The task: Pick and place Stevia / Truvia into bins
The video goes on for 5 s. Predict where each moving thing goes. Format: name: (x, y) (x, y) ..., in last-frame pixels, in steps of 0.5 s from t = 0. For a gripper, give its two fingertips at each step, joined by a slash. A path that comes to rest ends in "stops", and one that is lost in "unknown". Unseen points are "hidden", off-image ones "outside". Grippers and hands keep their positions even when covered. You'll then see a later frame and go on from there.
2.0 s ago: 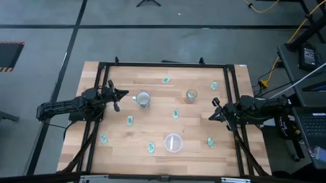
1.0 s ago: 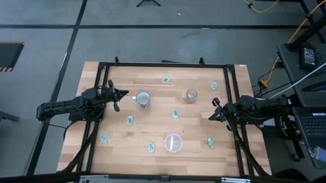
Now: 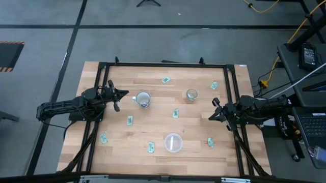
robot's right gripper: (209, 120)/(209, 119) (209, 120)/(209, 119) (209, 120)/(209, 119) (209, 120)/(209, 119) (209, 120)/(209, 119) (209, 120)/(209, 119) (209, 120)/(209, 119) (209, 120)/(209, 119) (207, 114)/(206, 113) (206, 100)/(206, 100) (209, 91)/(209, 91)

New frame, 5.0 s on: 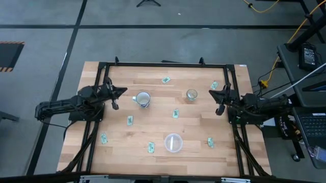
robot's left gripper: (128, 89)/(128, 89) (134, 89)/(134, 89) (134, 79)/(135, 80) (134, 75)/(134, 75) (137, 73)/(137, 73) stops
robot's right gripper: (209, 91)/(209, 91) (209, 84)/(209, 84) (208, 81)/(208, 80) (206, 80)/(207, 80) (209, 78)/(209, 78) (211, 84)/(212, 84) (213, 85)/(214, 85) (213, 84)/(217, 83) (210, 86)/(216, 85) stops

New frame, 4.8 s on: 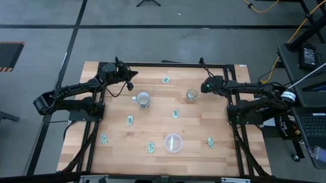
green sweetener packet: hidden hidden hidden hidden hidden hidden (204, 80) (196, 87) (195, 89) (194, 92) (194, 93)
robot's left gripper: (138, 72)/(138, 72) (138, 72)/(138, 72) (138, 71)/(138, 71) (138, 71)/(138, 71) (138, 71)/(138, 71) (138, 71)/(138, 71) (138, 70)/(138, 71) (138, 70)/(138, 71) (143, 84)/(143, 84) (143, 89)/(143, 89) (144, 89)/(143, 89)
robot's right gripper: (210, 87)/(215, 88) (210, 86)/(215, 86) (210, 87)/(215, 87) (211, 87)/(213, 87) (212, 88)/(212, 88) (207, 86)/(207, 86) (203, 84)/(203, 84) (197, 91)/(197, 91) (195, 97)/(195, 97) stops

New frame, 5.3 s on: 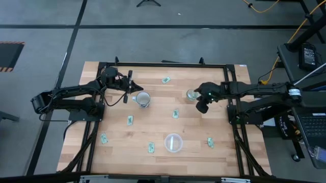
robot's right gripper: (197, 100)/(197, 100) (197, 97)/(197, 97) (195, 97)/(195, 97) (194, 97)/(194, 97) (192, 96)/(193, 96) (193, 97)/(193, 96) (193, 97)/(193, 96) (193, 96)/(193, 96) (191, 96)/(192, 95) (191, 96)/(193, 94) (187, 90)/(188, 87)

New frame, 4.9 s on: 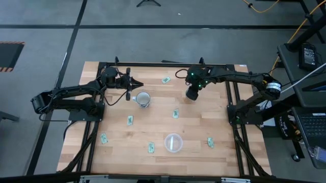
robot's left gripper: (144, 84)/(144, 85) (144, 88)/(143, 90) (145, 95)/(145, 99) (139, 105)/(140, 109) (139, 115)/(140, 119) (133, 117)/(135, 120) (131, 121)/(134, 124) stops

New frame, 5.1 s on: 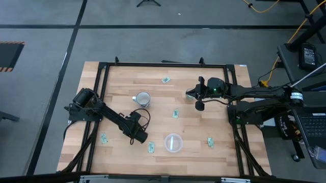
robot's left gripper: (129, 121)/(132, 123) (132, 123)/(132, 123) (133, 124)/(133, 124) (135, 127)/(135, 127) (134, 126)/(136, 128) (132, 125)/(135, 128) (130, 125)/(134, 127) (132, 127)/(132, 127) (136, 127)/(136, 127) (137, 125)/(137, 125) (141, 123)/(141, 123)

